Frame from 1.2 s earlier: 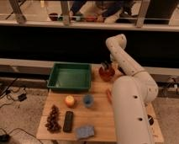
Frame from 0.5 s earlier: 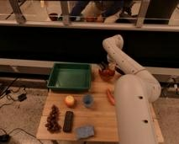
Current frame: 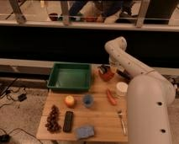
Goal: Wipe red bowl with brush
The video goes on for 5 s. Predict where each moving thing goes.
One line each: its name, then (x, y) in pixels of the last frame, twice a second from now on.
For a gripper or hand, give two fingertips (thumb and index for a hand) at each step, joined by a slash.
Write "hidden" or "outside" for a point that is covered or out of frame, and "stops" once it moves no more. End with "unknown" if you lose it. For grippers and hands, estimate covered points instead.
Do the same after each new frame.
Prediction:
black-handled dish brush: (115, 72) (117, 74) (117, 73) (117, 72) (116, 70) (115, 71) (115, 72) (118, 74) (121, 73) (118, 71) (112, 69)
human hand on the left: (69, 20)/(66, 21) (66, 19)/(63, 21) (66, 19)/(64, 21) (67, 19)/(64, 21) (68, 19)/(65, 21) (73, 18)/(70, 20) (77, 18)/(75, 20) (66, 18)/(63, 19) (62, 18)/(59, 19) (65, 17)/(62, 19) (54, 18)/(51, 19)
robot's right gripper: (115, 68)/(115, 68) (116, 70)/(116, 69) (120, 70)/(121, 69) (121, 69)/(122, 68) (118, 66)/(118, 65) (113, 66)/(114, 65) (113, 68)/(114, 68) (117, 71)/(117, 70) (121, 69)/(122, 68) (119, 67)/(119, 66) (114, 66)/(114, 65)

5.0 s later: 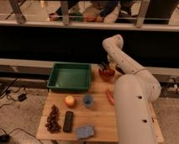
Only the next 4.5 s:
black-handled dish brush: (112, 69) (113, 71) (117, 73) (121, 73) (122, 71) (123, 72) (124, 73) (120, 73) (118, 71) (116, 69)
human hand on the left: (54, 18)/(51, 19) (64, 14)/(62, 15) (61, 15)/(58, 17) (53, 18)/(49, 19) (59, 17)/(55, 18) (72, 13)/(70, 15) (74, 9)/(72, 11) (77, 8)/(74, 10) (71, 9)/(68, 10) (56, 11)/(52, 12)
robot's right gripper: (114, 66)/(114, 65) (113, 67)/(114, 66) (117, 70)/(118, 69) (121, 69)/(121, 68) (121, 68)/(121, 67) (122, 68)/(122, 68) (124, 69)/(124, 69) (119, 69)/(120, 68) (117, 67)/(118, 66) (116, 66)/(116, 65)

